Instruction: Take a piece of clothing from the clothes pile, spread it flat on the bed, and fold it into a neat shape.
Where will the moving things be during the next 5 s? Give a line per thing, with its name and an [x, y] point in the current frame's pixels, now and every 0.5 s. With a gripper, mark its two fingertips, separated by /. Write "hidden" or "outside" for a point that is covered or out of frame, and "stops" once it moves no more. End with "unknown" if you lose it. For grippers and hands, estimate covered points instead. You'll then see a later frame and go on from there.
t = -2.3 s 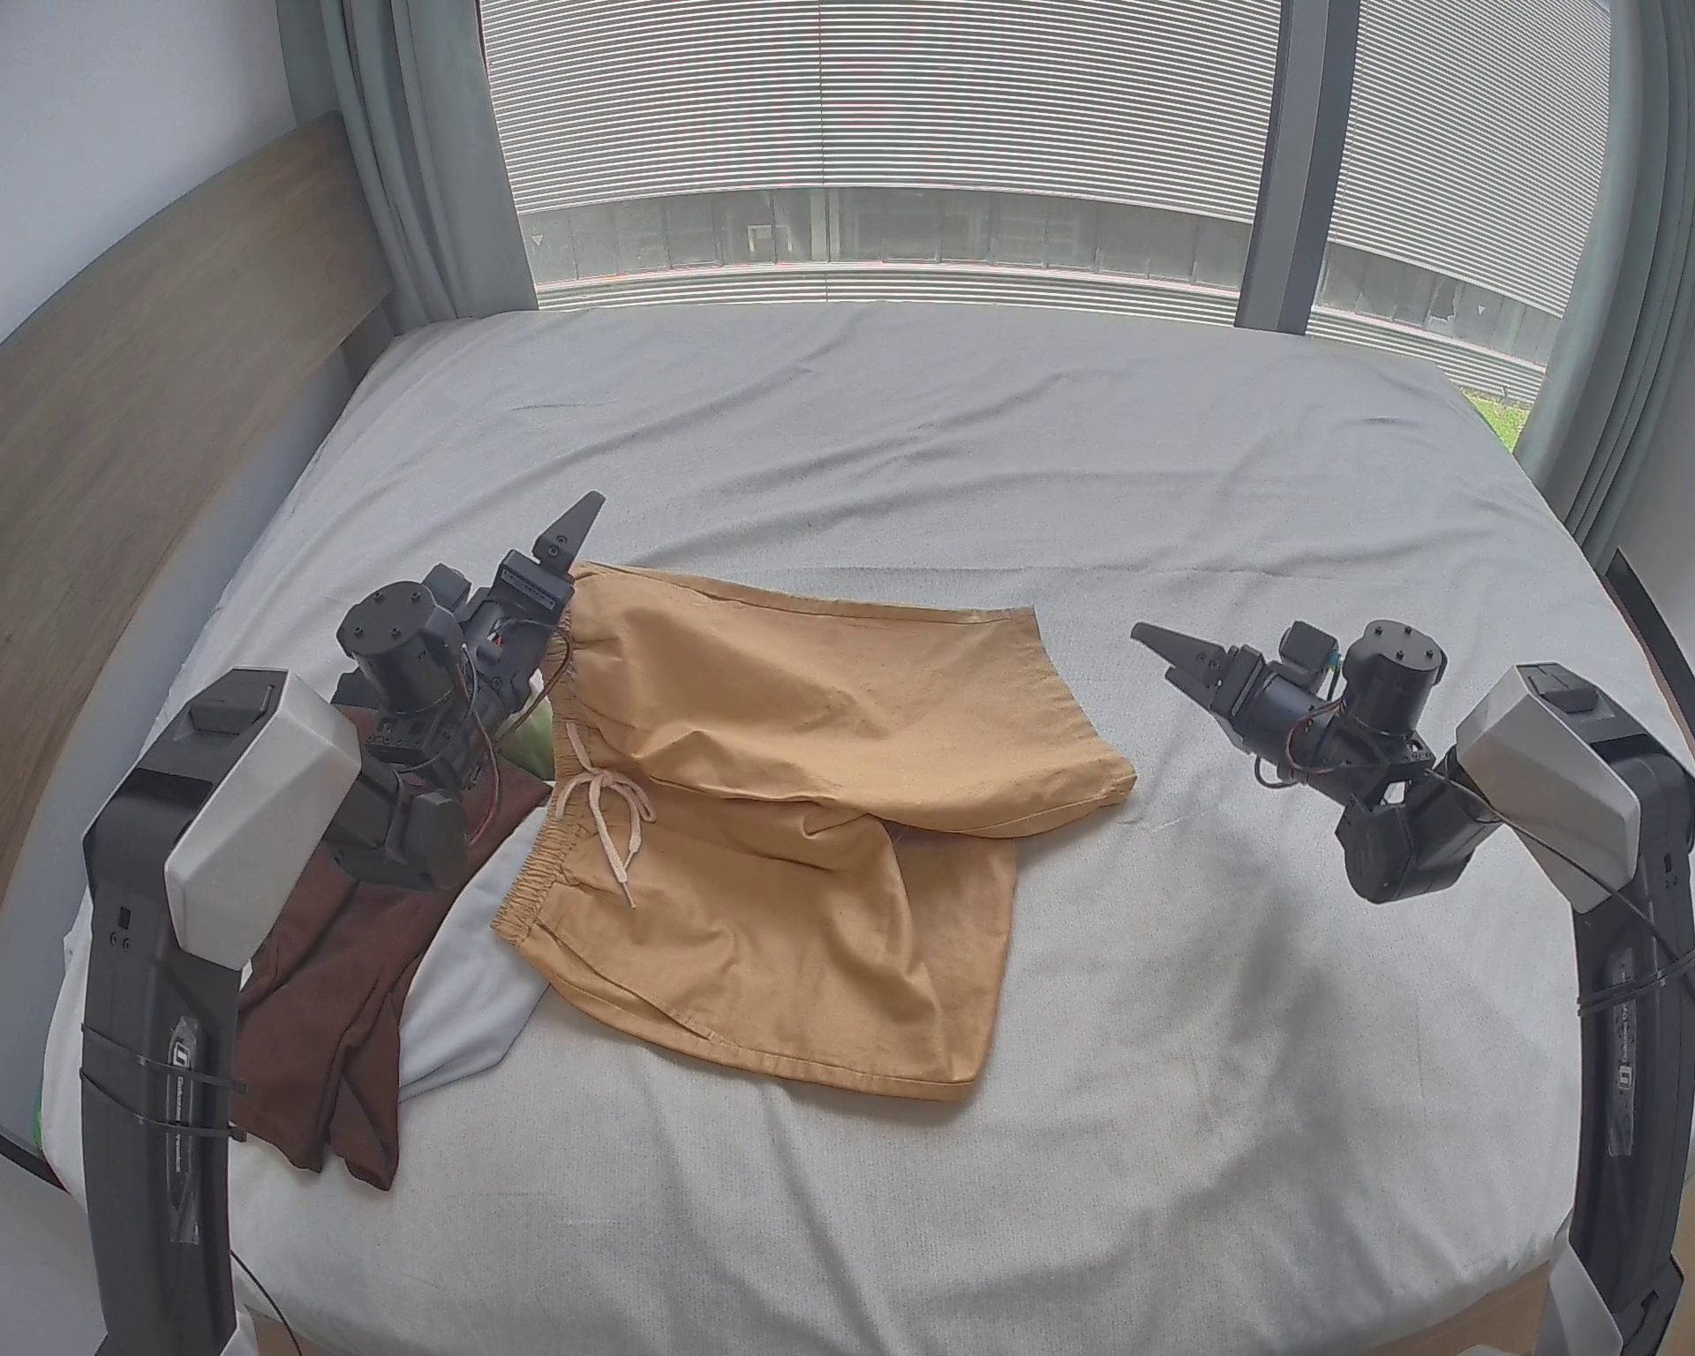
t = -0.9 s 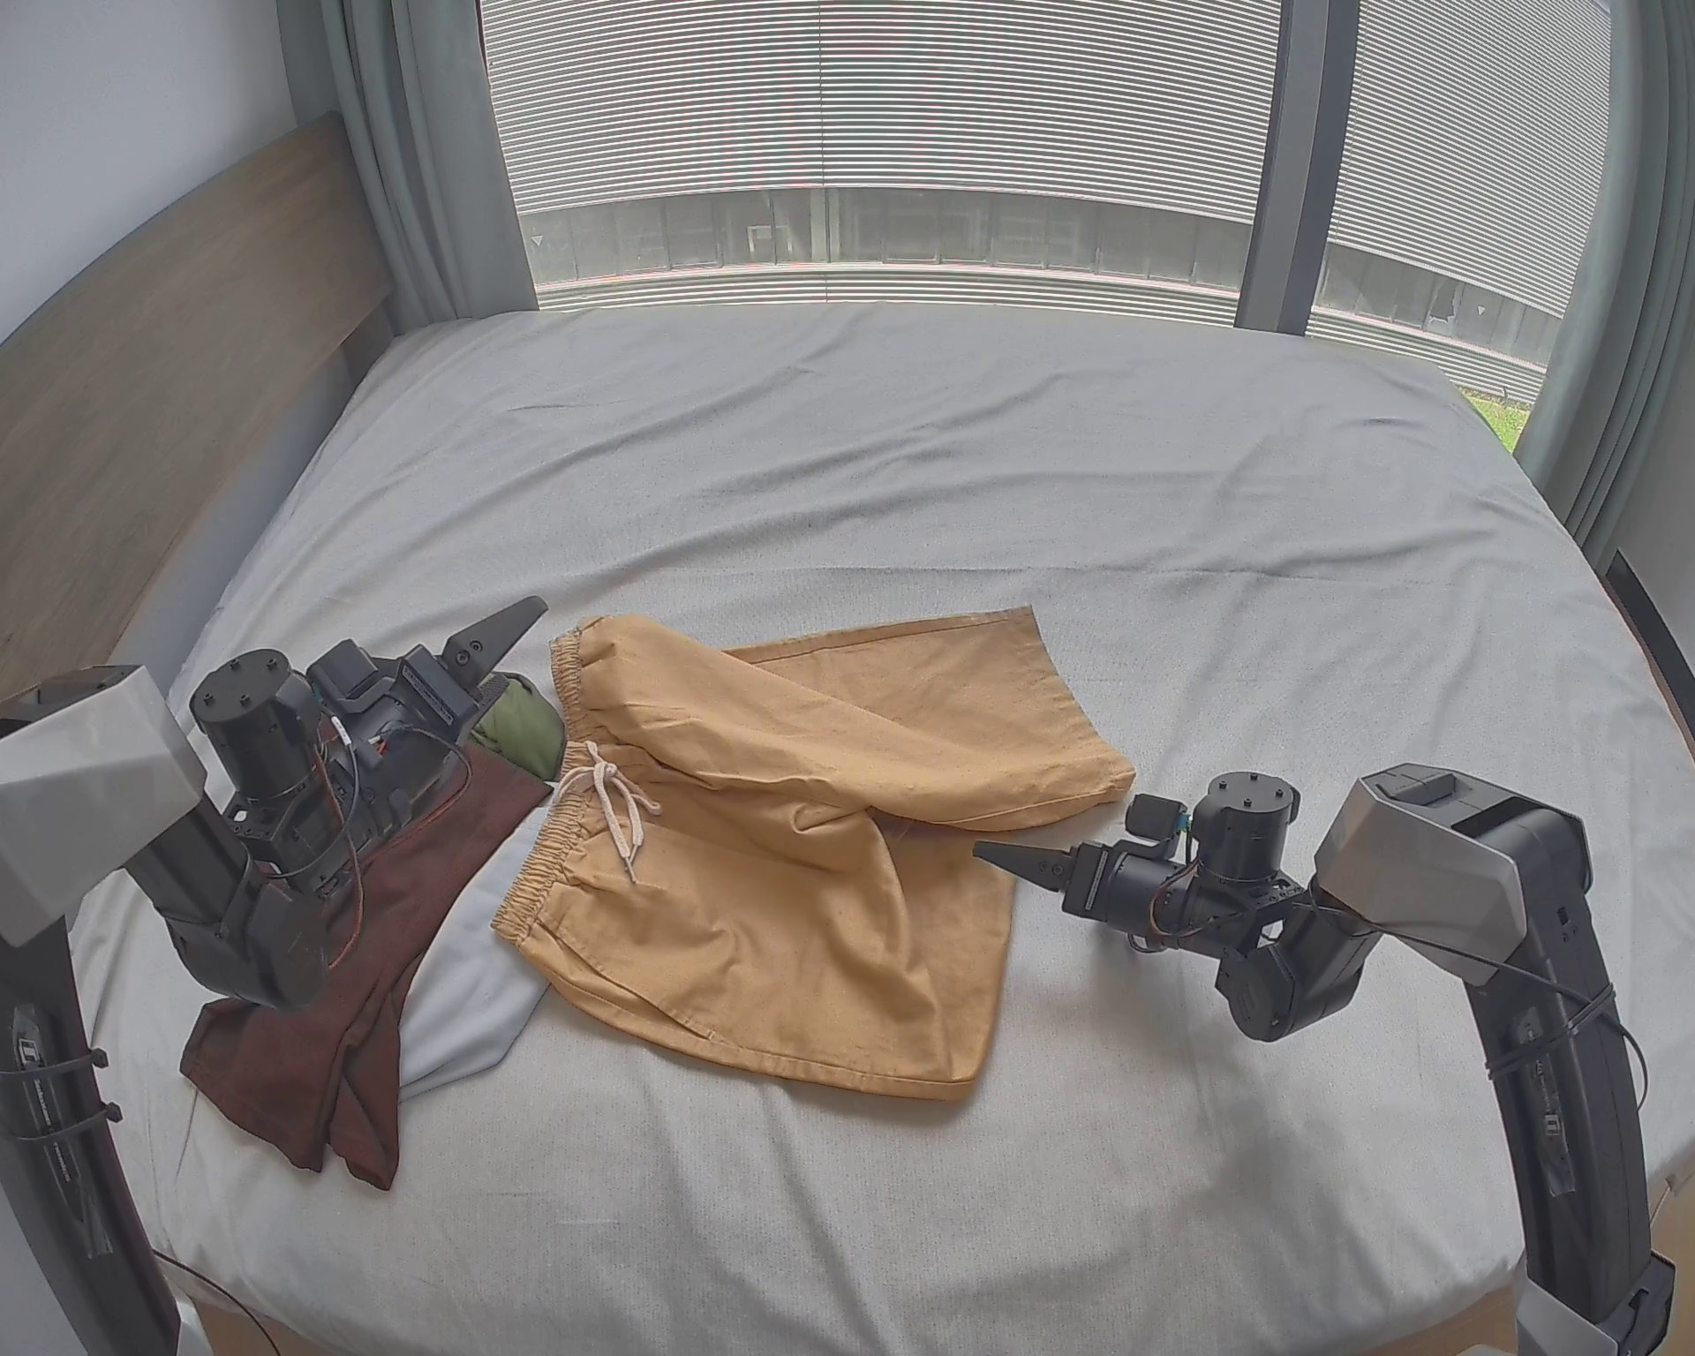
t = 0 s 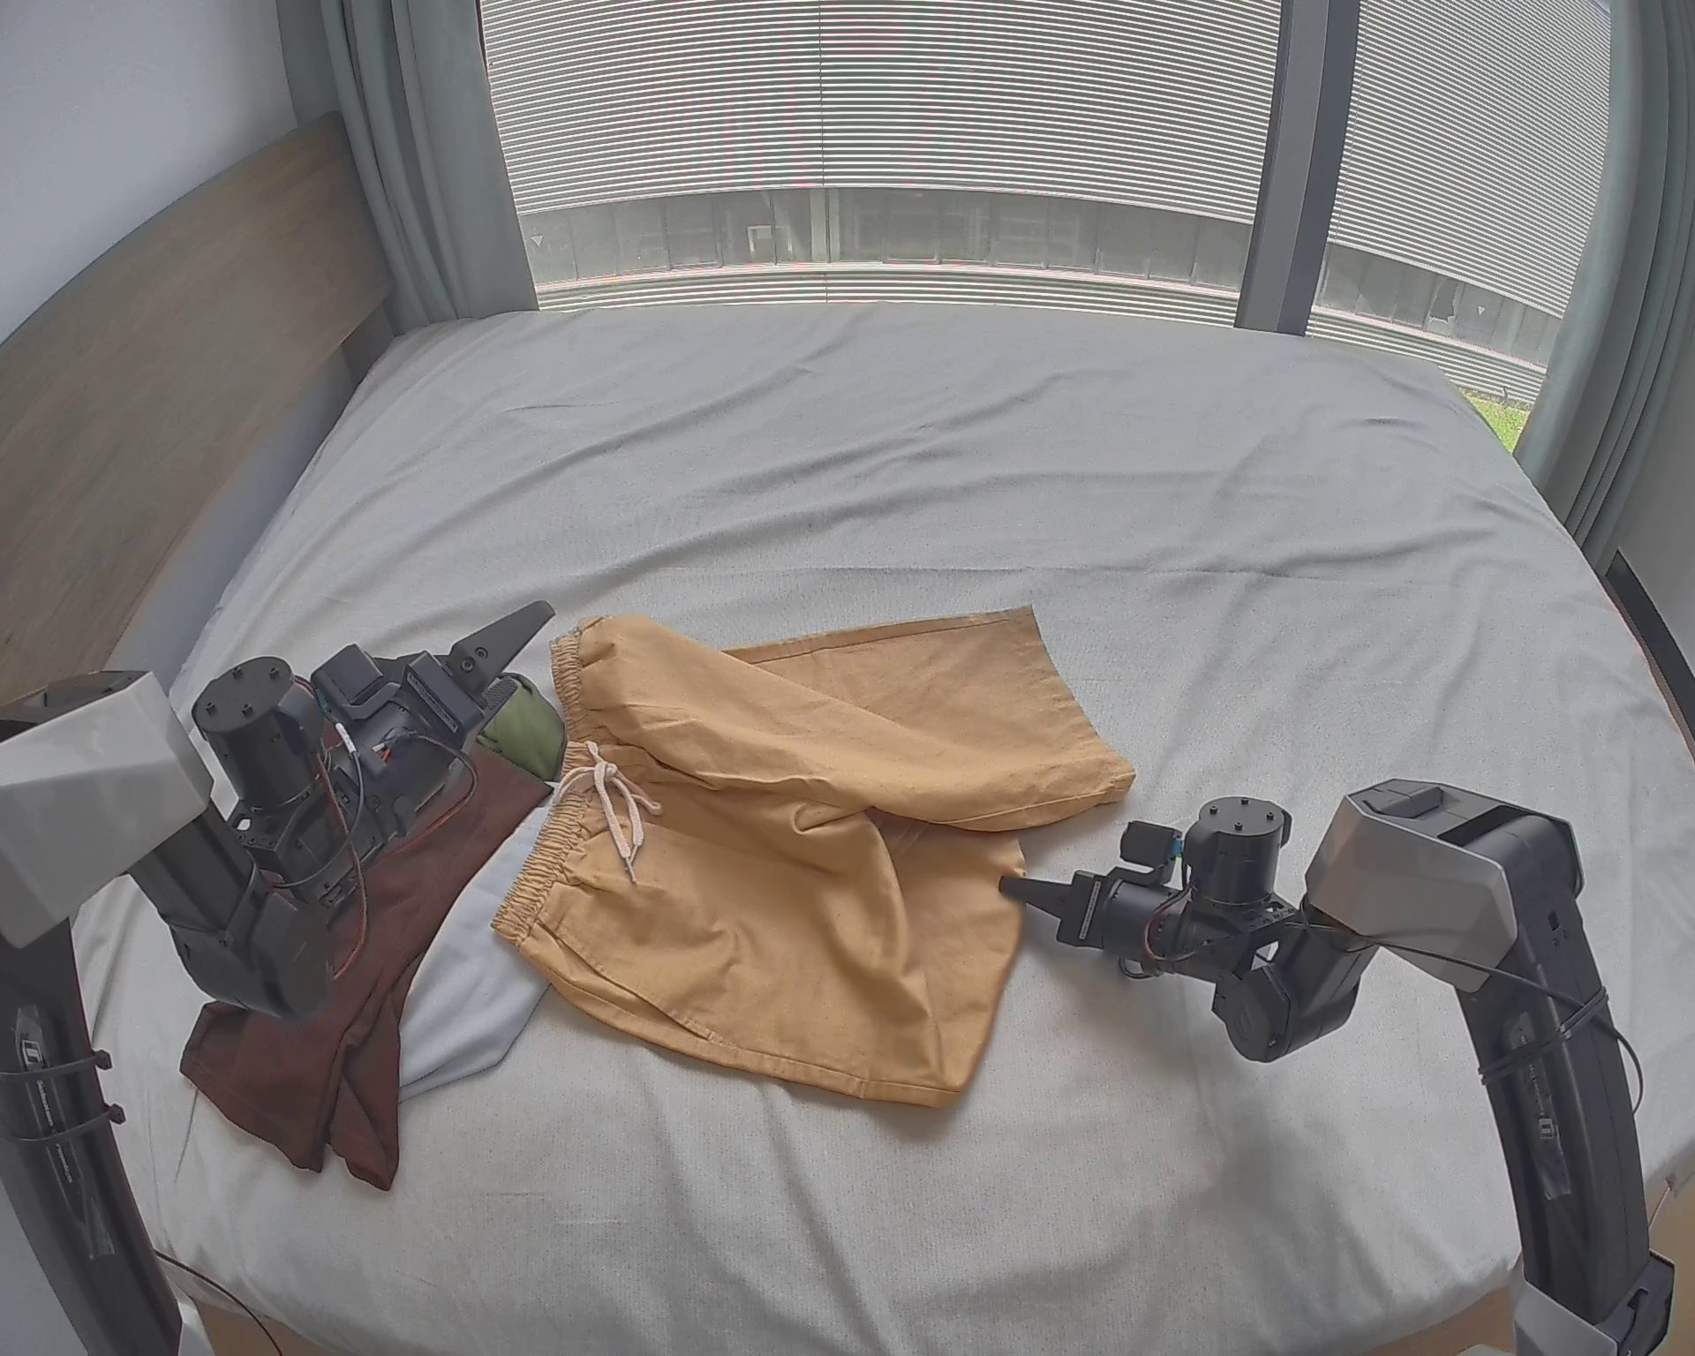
robot's right gripper: [1006, 877]/[1009, 878] [1077, 908]/[1081, 908] [1142, 876]/[1146, 877] [1125, 890]/[1171, 902] [1082, 888]/[1145, 902] [1049, 897]/[1105, 907] [1017, 915]/[1072, 924] [1006, 965]/[1064, 975] [984, 1000]/[1044, 1006] [956, 918]/[1013, 929] [917, 875]/[975, 891]

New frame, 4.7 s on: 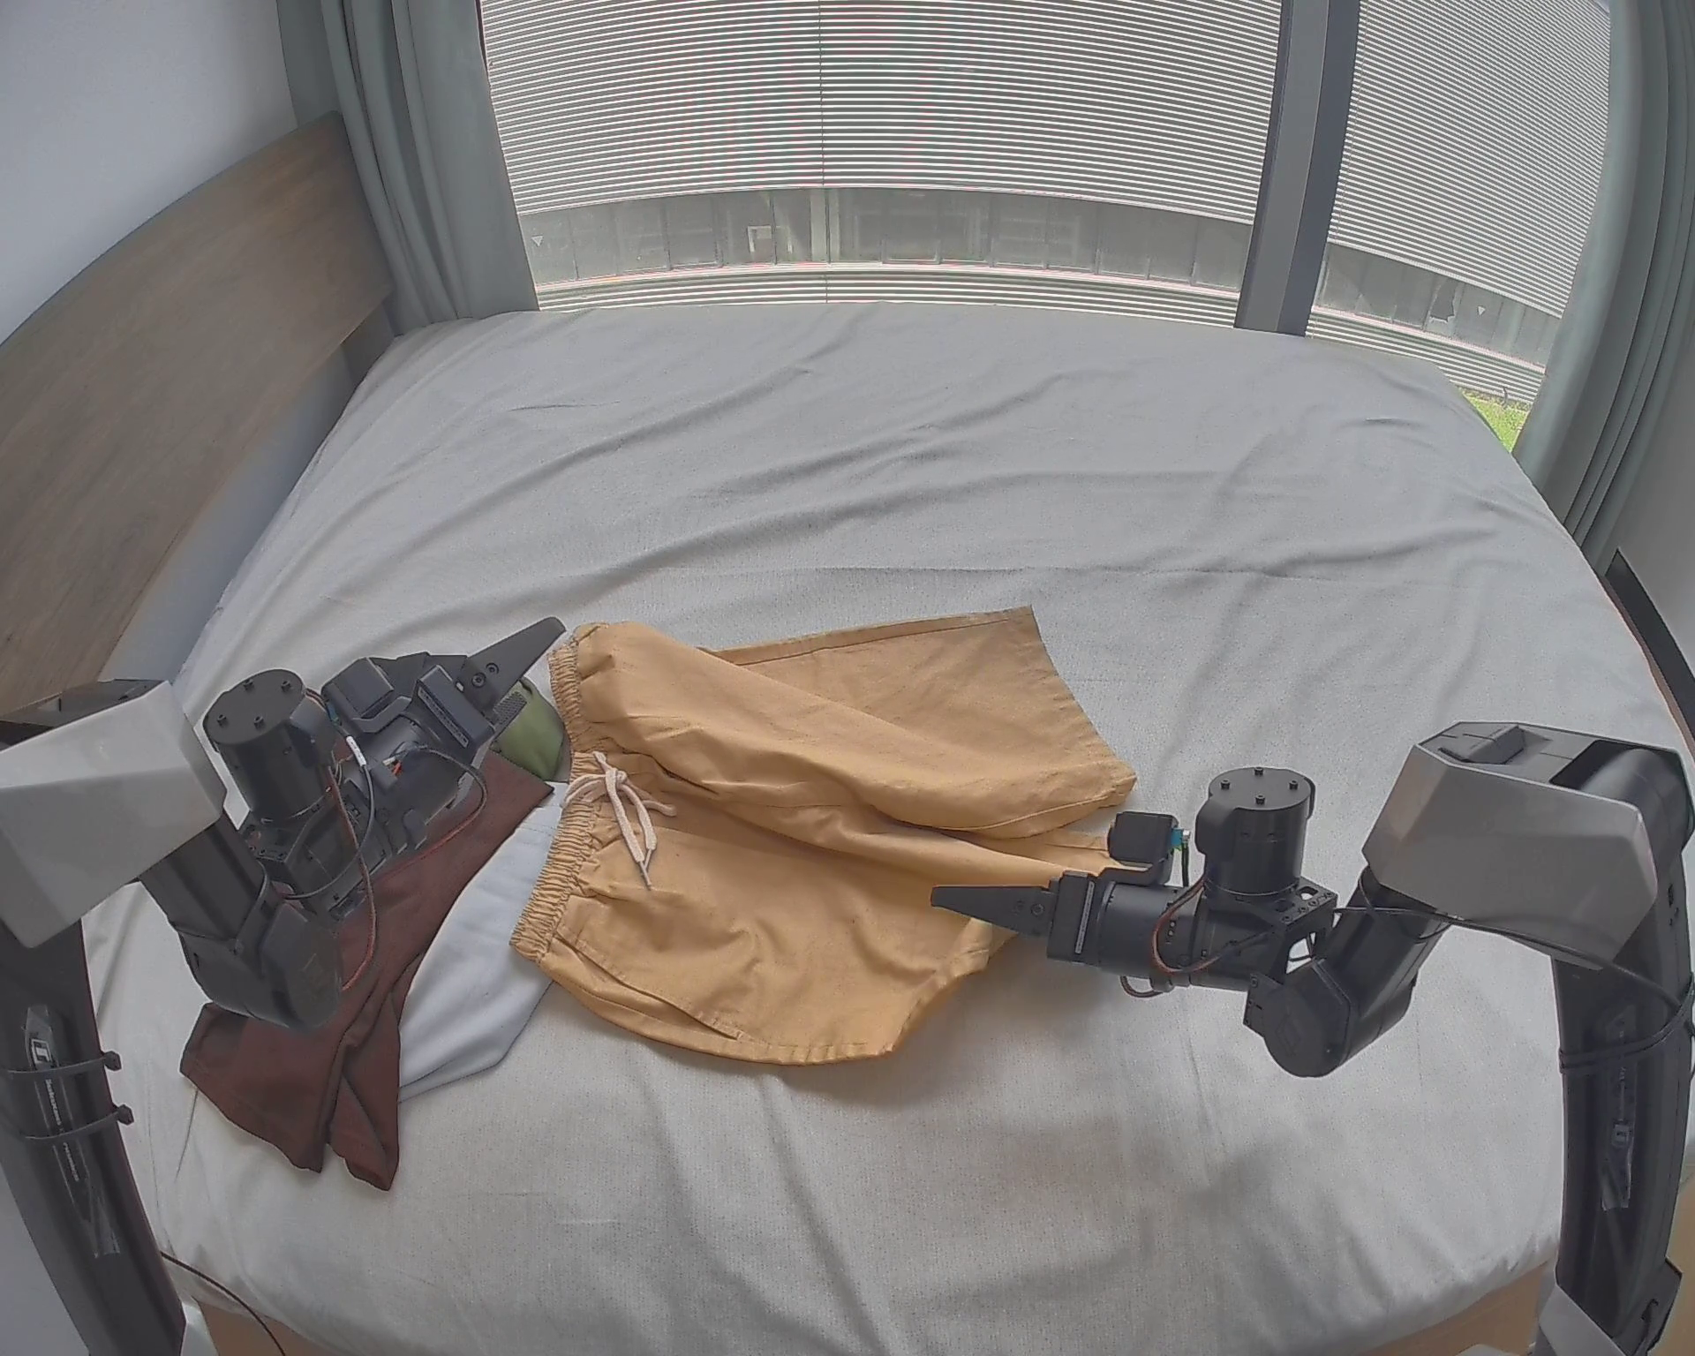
robot's right gripper: [939, 890]/[996, 904] [913, 883]/[972, 899] [941, 896]/[1005, 915] [947, 923]/[1014, 942] [896, 881]/[963, 902] [896, 887]/[965, 910] [900, 852]/[968, 877] [858, 851]/[927, 874] [872, 882]/[942, 904] [909, 887]/[978, 911] [889, 897]/[958, 917]

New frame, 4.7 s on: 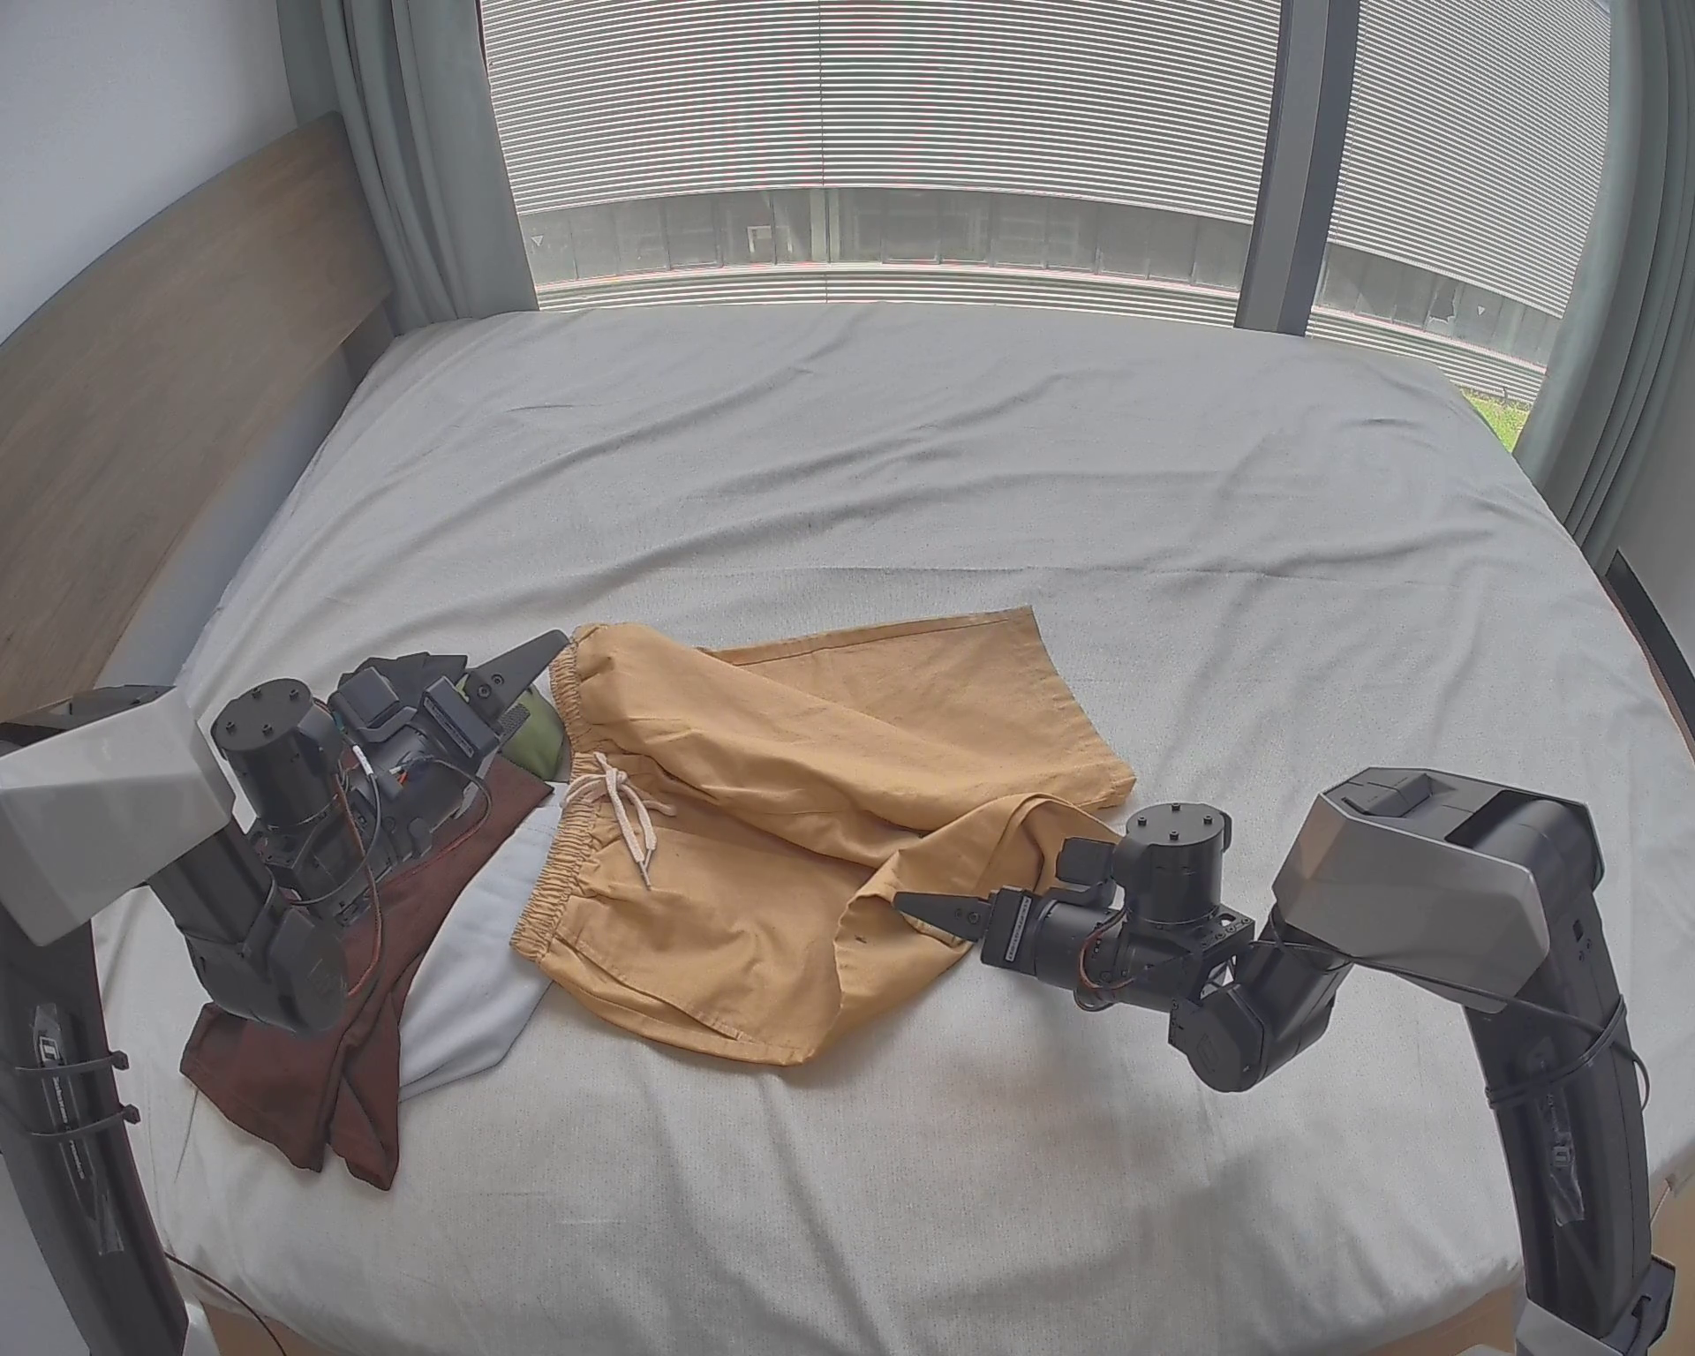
tan drawstring shorts: [816, 826] [816, 826] [821, 830] [829, 835] [836, 841] [845, 847] [853, 853] [853, 853] [853, 854] [851, 861] [849, 876]
robot's left gripper: [522, 707]/[559, 640] [520, 706]/[557, 639] [522, 706]/[559, 640] [523, 706]/[560, 639] [521, 708]/[558, 641] [514, 769]/[564, 716] [503, 891]/[557, 840] [517, 953]/[575, 906] [523, 957]/[581, 911] [548, 942]/[553, 939] [515, 1003]/[521, 1001]
robot's right gripper: [901, 893]/[971, 915] [882, 899]/[952, 918] [926, 900]/[930, 902] [987, 921]/[991, 922] [1116, 972]/[1120, 974] [1133, 1040]/[1137, 1041] [1138, 1040]/[1142, 1041] [1138, 1034]/[1142, 1036] [1139, 1038]/[1143, 1039] [1142, 1050]/[1146, 1052] [1160, 1086]/[1164, 1087]

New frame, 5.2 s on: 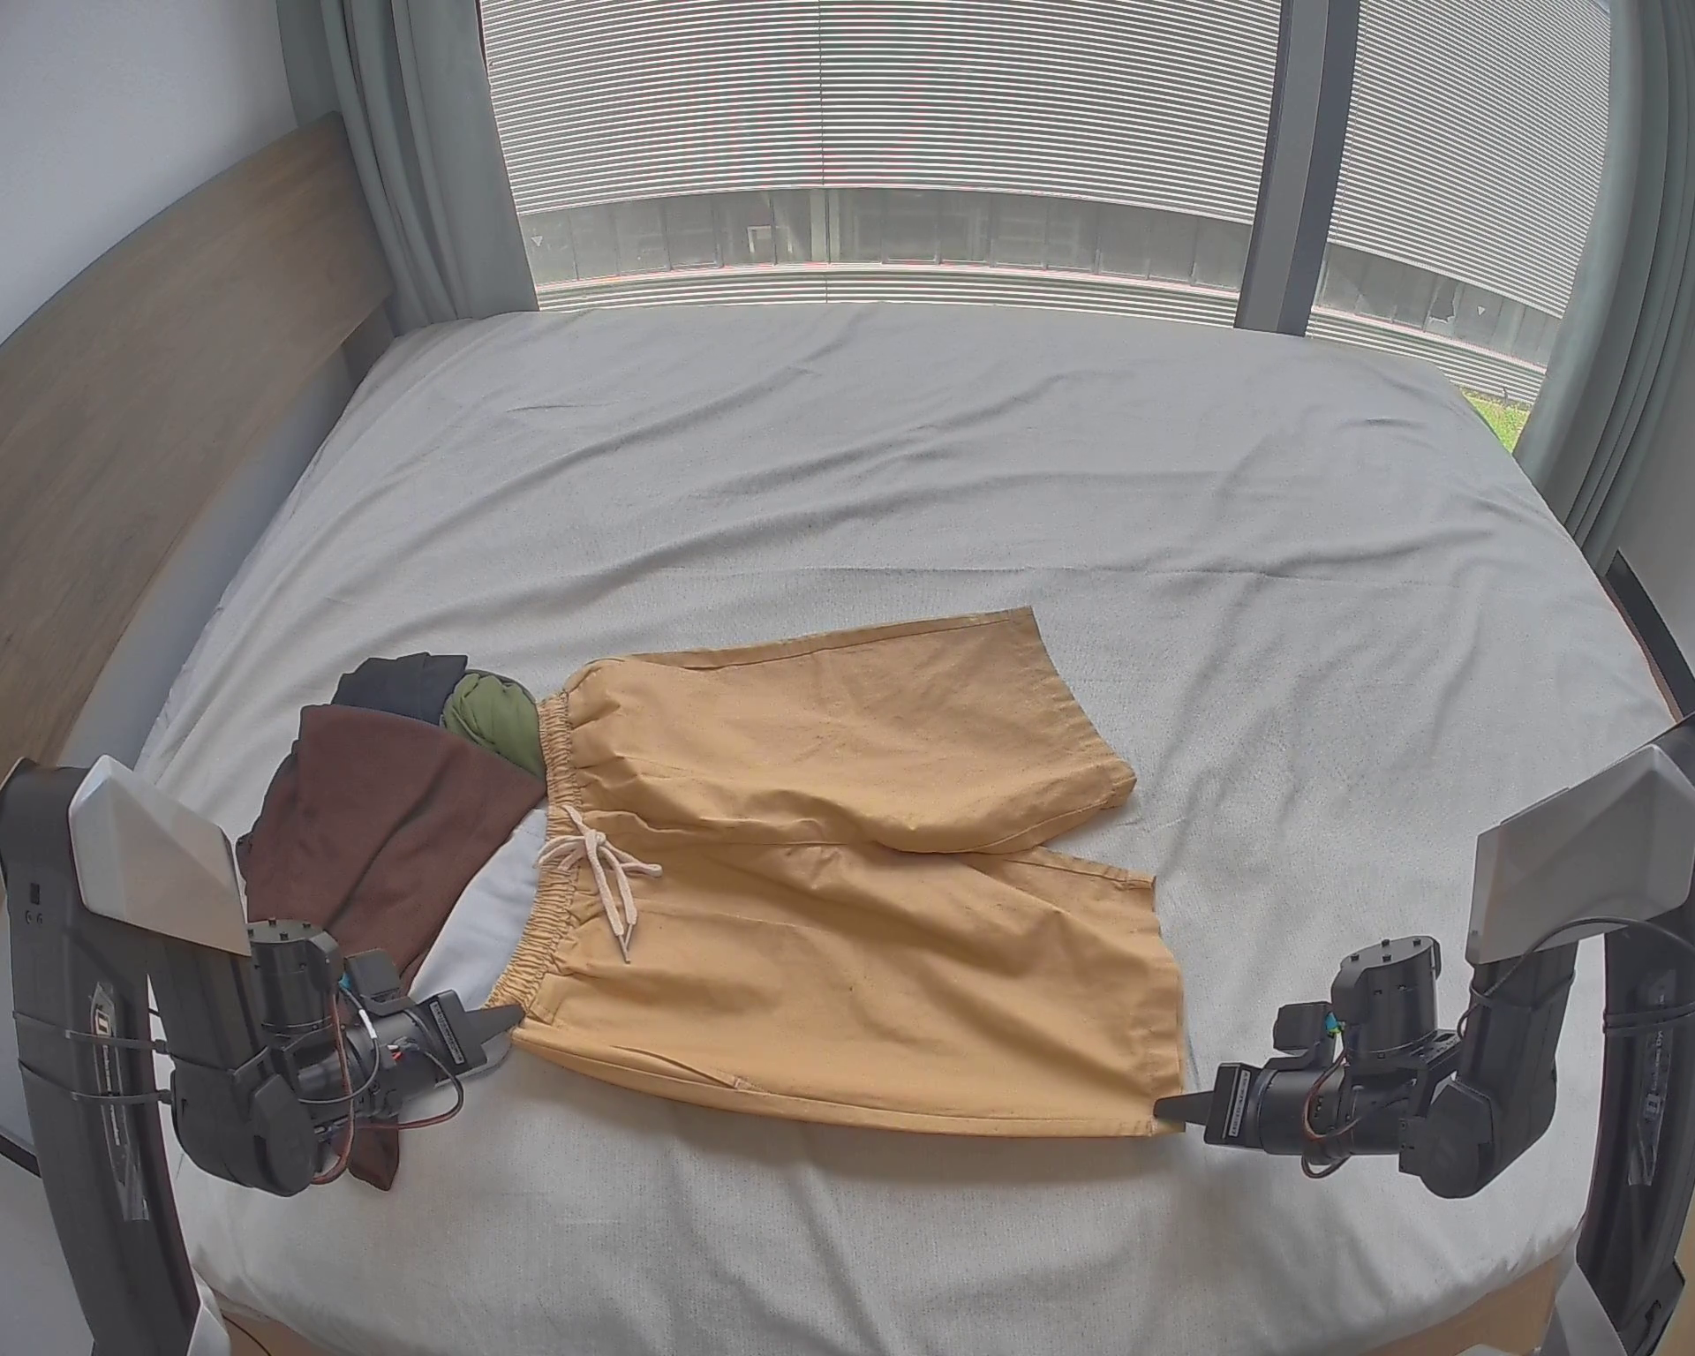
robot's left gripper: [508, 1011]/[513, 1009] [506, 1024]/[511, 1022] [461, 999]/[523, 969] [464, 974]/[526, 946] [464, 974]/[527, 946] [464, 975]/[527, 947] [464, 978]/[527, 950] [468, 990]/[531, 962] [469, 998]/[532, 970] [473, 1010]/[536, 982] [506, 1032]/[571, 1006]
robot's right gripper: [1165, 1101]/[1169, 1101] [1166, 1107]/[1170, 1108] [1158, 1012]/[1233, 1026] [1141, 889]/[1212, 908] [1103, 856]/[1174, 877] [1117, 862]/[1140, 868] [1136, 838]/[1141, 840] [1149, 815]/[1153, 816] [1122, 796]/[1188, 819] [1167, 811]/[1236, 834] [1181, 801]/[1248, 822]

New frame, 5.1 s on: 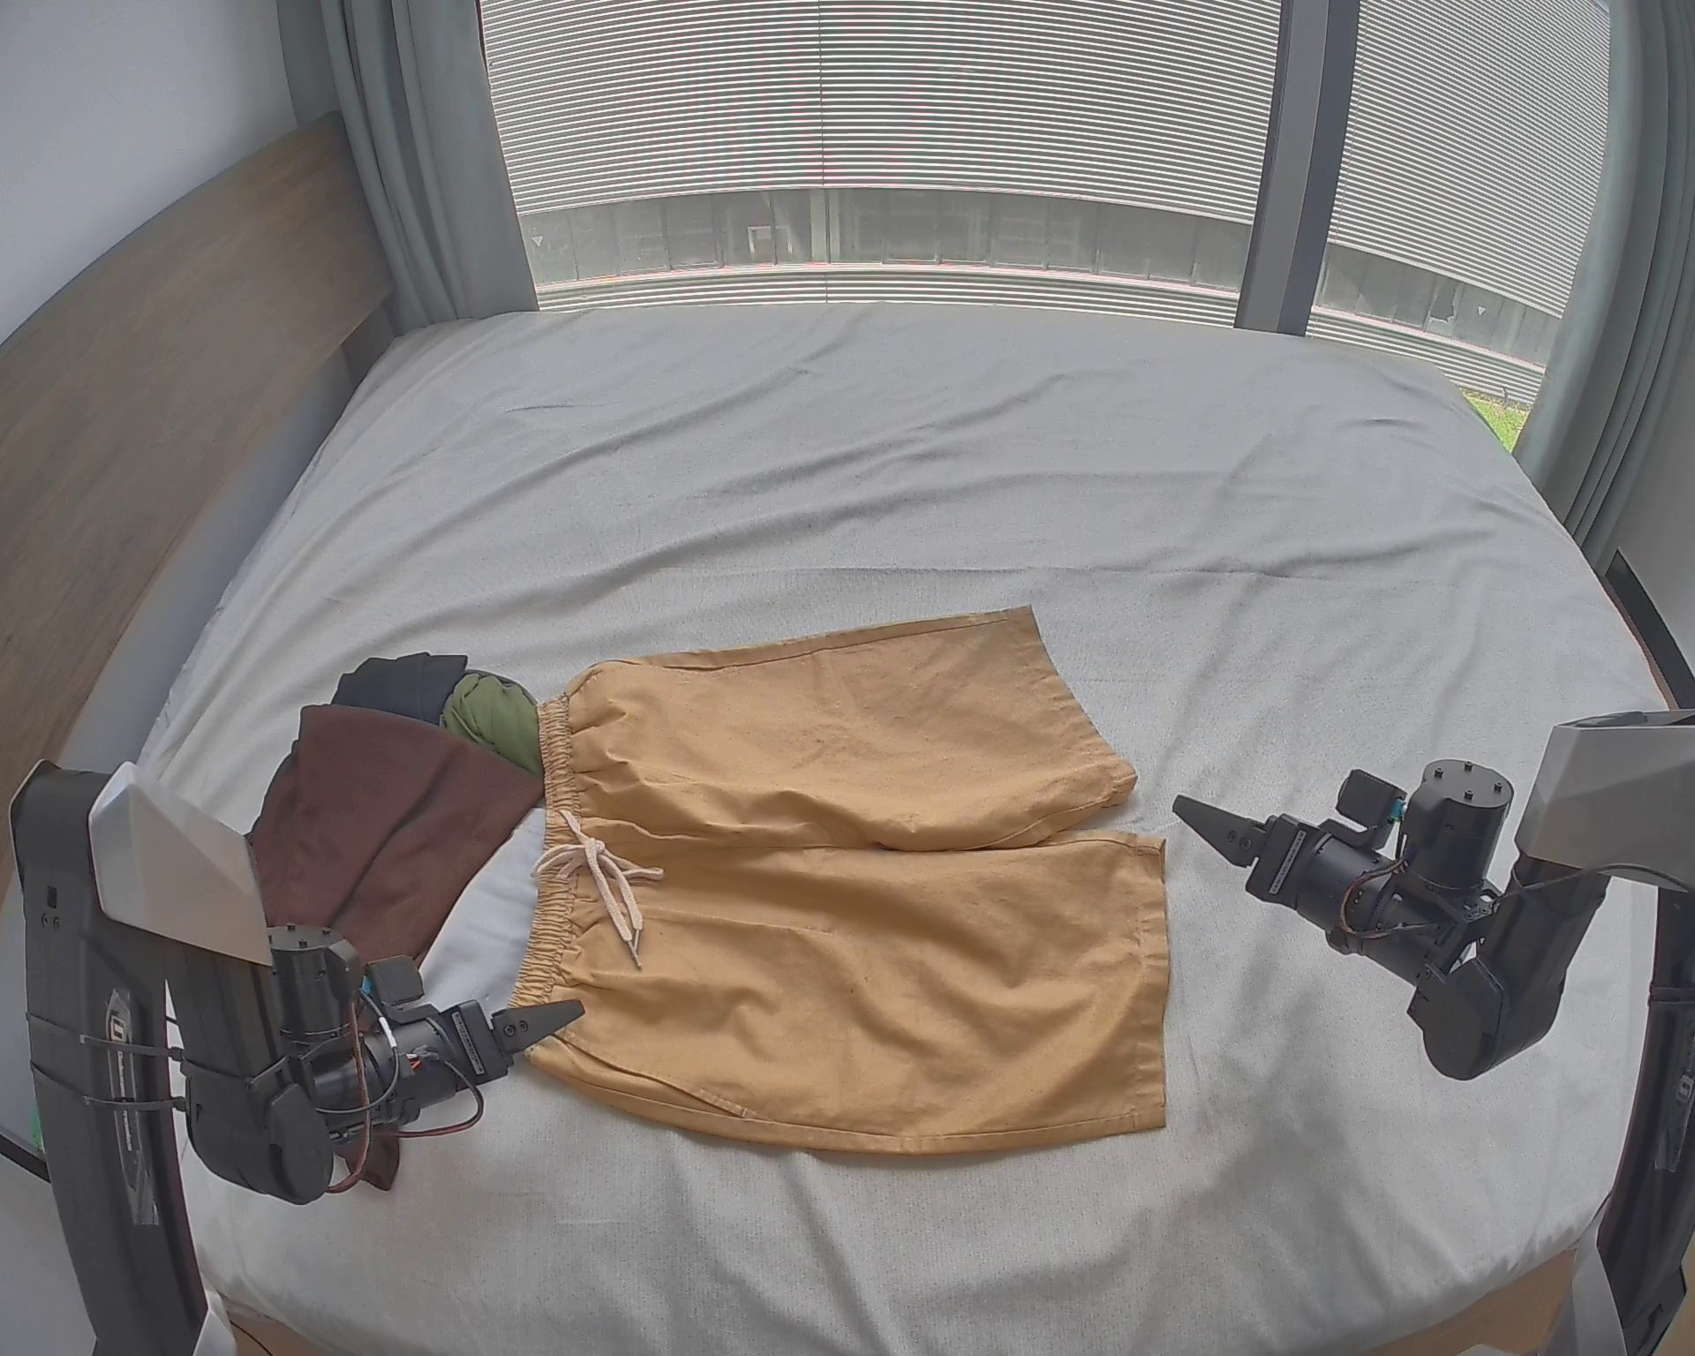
robot's left gripper: [510, 1031]/[575, 1006] [528, 1027]/[561, 1015] [540, 1023]/[545, 1021] [512, 1032]/[568, 1005] [527, 1014]/[538, 1008] stops
robot's right gripper: [1182, 798]/[1250, 820] [1181, 804]/[1249, 825] [1159, 903]/[1235, 909] [1152, 923]/[1228, 927] [1152, 927]/[1228, 931] [1135, 1002]/[1210, 1002] [1097, 1104]/[1175, 1098] [1080, 1108]/[1159, 1105] [1079, 1104]/[1157, 1102] [1118, 1104]/[1122, 1104] [1121, 1104]/[1126, 1104]

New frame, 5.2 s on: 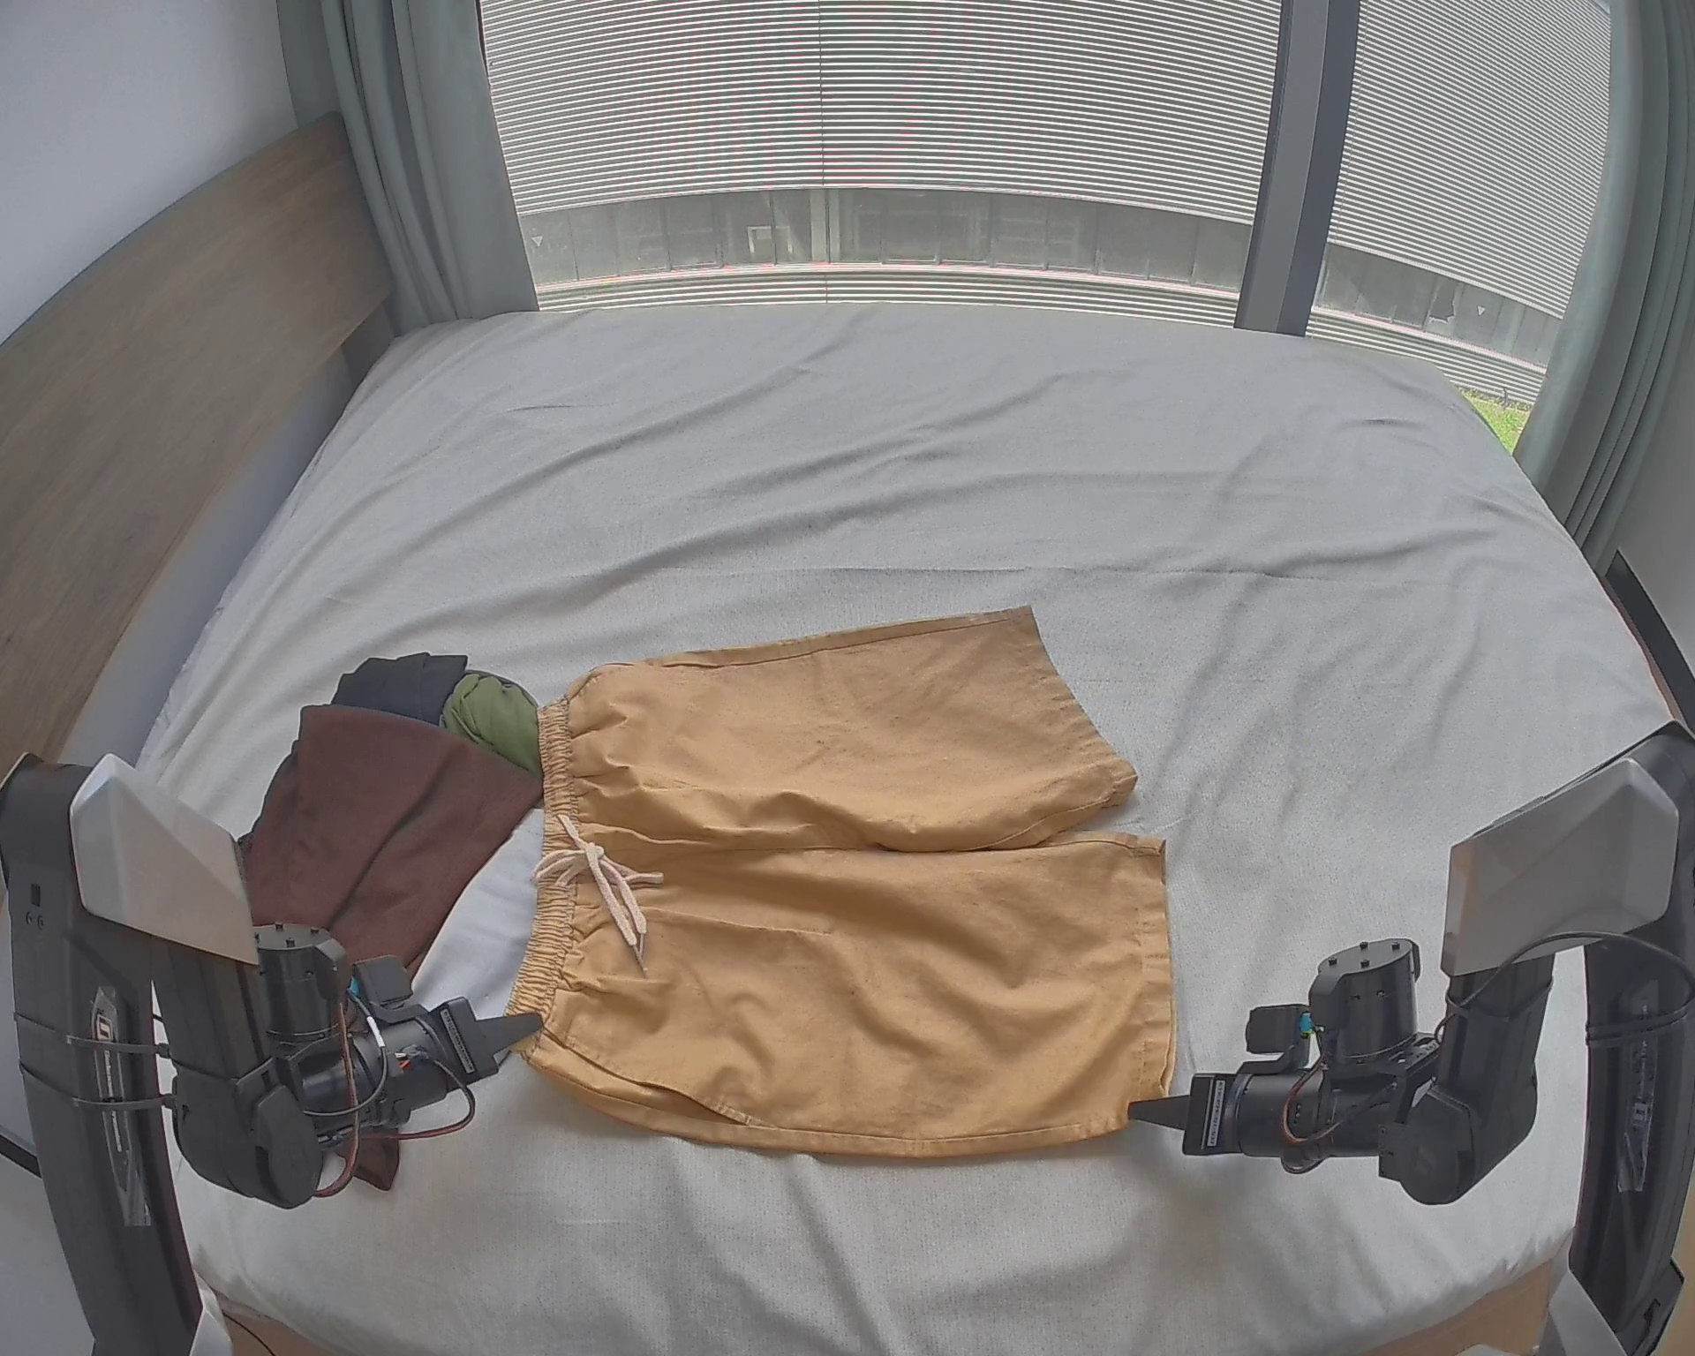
tan drawstring shorts: [847, 890] [856, 911] [864, 933] [869, 945] [868, 936] [867, 899] [865, 863] [863, 831] [861, 815] [859, 799] [858, 784]
robot's left gripper: [532, 1024]/[537, 1021] [530, 1062]/[536, 1060] [529, 1107]/[535, 1106] [531, 1144]/[537, 1143] [532, 1079]/[538, 1079] [520, 972]/[525, 971] [510, 932]/[516, 929] [506, 898]/[512, 895] [502, 881]/[507, 877] [503, 876]/[507, 872] [495, 827]/[499, 822]
robot's right gripper: [1133, 1104]/[1137, 1104] [1168, 1123]/[1172, 1122] [1193, 1142]/[1197, 1141] [1212, 1151]/[1216, 1150] [1208, 1088]/[1213, 1087] [1199, 981]/[1203, 981] [1176, 874]/[1180, 874] [1171, 746]/[1175, 747] [1178, 678]/[1182, 679] [1163, 612]/[1167, 614] [1130, 587]/[1135, 589]

